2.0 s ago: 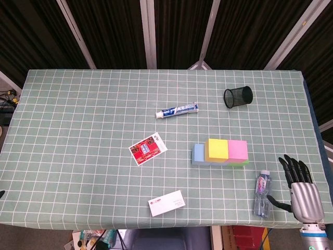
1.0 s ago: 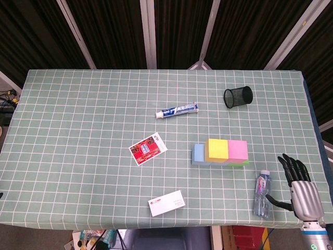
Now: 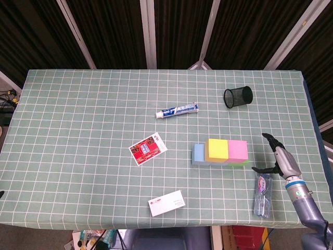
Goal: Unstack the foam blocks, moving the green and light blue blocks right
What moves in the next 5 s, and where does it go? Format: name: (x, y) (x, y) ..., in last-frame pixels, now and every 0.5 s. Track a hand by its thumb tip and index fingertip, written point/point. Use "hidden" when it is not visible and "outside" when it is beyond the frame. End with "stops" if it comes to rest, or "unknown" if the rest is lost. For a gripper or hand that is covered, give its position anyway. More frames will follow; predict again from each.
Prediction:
green foam block: (238, 155) (238, 155) (238, 154) (241, 147) (257, 137) (269, 133) (270, 140) stops
pink foam block: (236, 151) (236, 151) (235, 149) (232, 141) (232, 135) (232, 140) stops
right robot hand: (252, 168)/(262, 134) (242, 167)/(250, 134) (239, 163)/(243, 140) (241, 156)/(248, 137) (256, 146)/(266, 129) (266, 142)/(280, 123) (268, 152)/(281, 123) (268, 166)/(280, 134) (262, 189)/(263, 159) (245, 184)/(245, 157) (234, 173)/(235, 148)

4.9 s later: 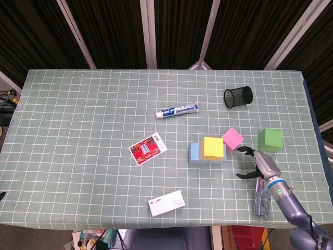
pink foam block: (232, 140) (225, 134) (223, 127) (224, 122) (221, 121) (221, 121) (221, 120) stops
yellow foam block: (212, 148) (210, 147) (209, 146) (208, 146) (207, 145) (206, 145) (202, 145) (200, 142) (234, 154) (251, 167) (250, 166)
light blue foam block: (216, 153) (214, 149) (213, 147) (212, 147) (212, 147) (211, 147) (209, 148) (222, 135) (250, 128) (252, 141) (234, 139)
right robot hand: (236, 174)/(237, 149) (223, 168)/(224, 144) (219, 159)/(221, 135) (221, 153)/(222, 131) (210, 157)/(209, 133) (209, 157)/(208, 134) (208, 158)/(209, 136) (219, 144)/(224, 125) (244, 136)/(254, 117) (247, 151)/(254, 130) (230, 148)/(235, 128)

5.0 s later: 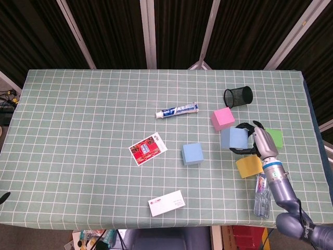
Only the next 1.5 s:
right robot hand: (230, 148)/(235, 128) (229, 149)/(233, 129) (236, 152)/(242, 119) (246, 146)/(257, 110)

